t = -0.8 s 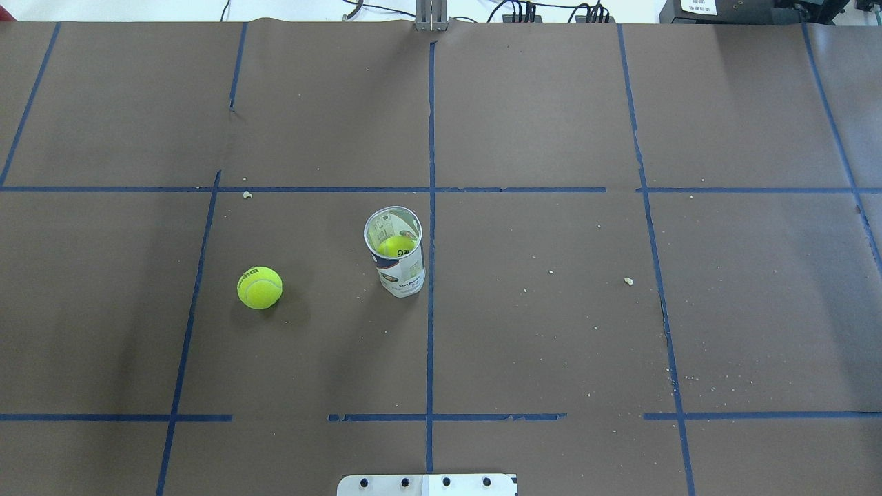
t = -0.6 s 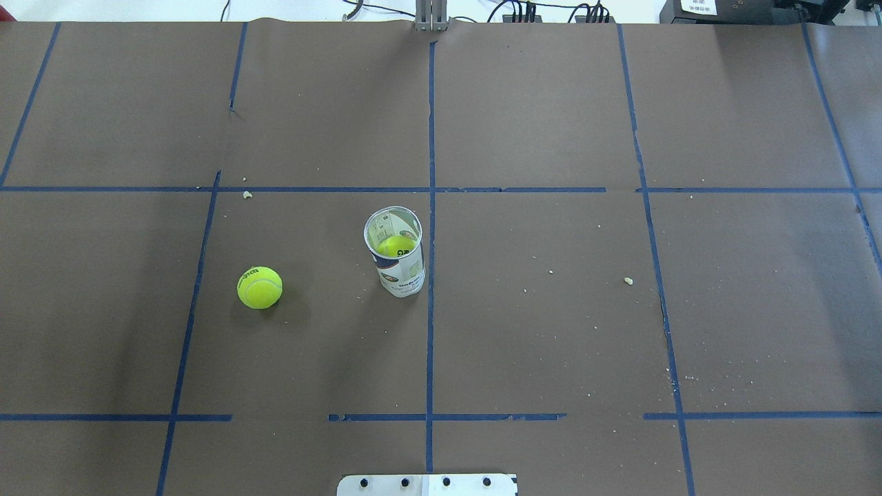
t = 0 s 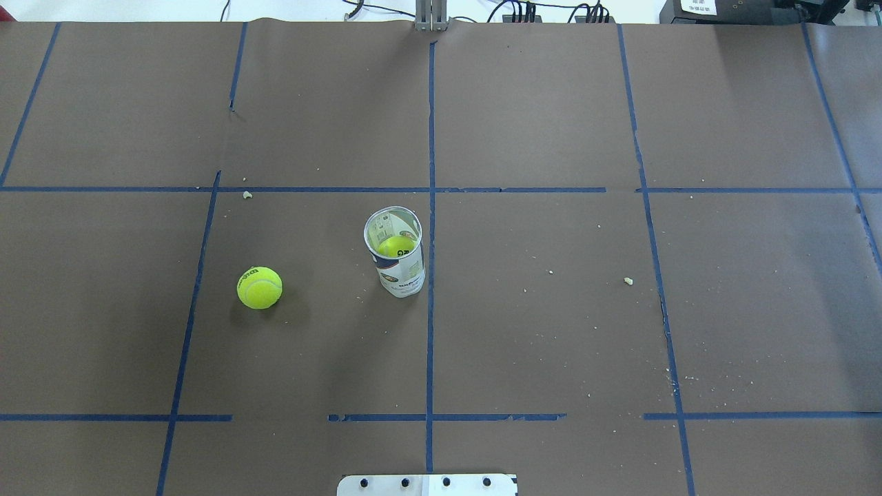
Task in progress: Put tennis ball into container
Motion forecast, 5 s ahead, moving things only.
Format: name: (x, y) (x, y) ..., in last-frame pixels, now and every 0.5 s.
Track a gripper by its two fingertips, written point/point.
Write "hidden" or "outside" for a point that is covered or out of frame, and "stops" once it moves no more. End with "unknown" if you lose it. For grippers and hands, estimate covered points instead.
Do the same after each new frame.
yellow tennis ball: (259, 288) (259, 288) (259, 288) (259, 288) (259, 288) (259, 288) (258, 285) (255, 278) (251, 270) (278, 230) (325, 205)
robot's left gripper: outside outside/(18, 131) (88, 158)/(153, 167) (189, 237)/(249, 235) (219, 264)/(275, 259) (223, 280)/(276, 275) (232, 286)/(284, 281) (240, 289)/(285, 285) (239, 275)/(277, 271) (234, 220)/(282, 215) (311, 200)/(360, 190)

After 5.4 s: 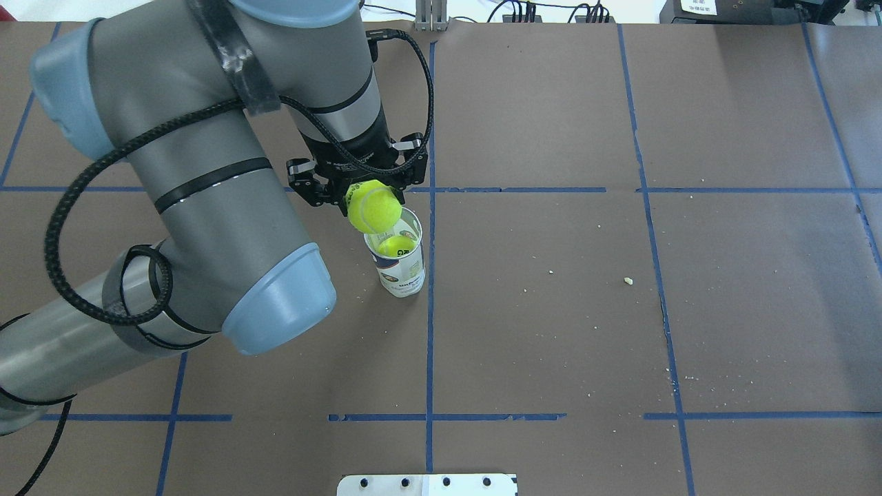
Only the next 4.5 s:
yellow tennis ball: (373, 207) (386, 218) (393, 236) stops
robot's left gripper: (349, 210)/(397, 200) (362, 220)/(409, 211) (356, 221)/(418, 210) (347, 220)/(416, 208) (252, 171)/(316, 176) (34, 124)/(91, 143) outside outside outside outside

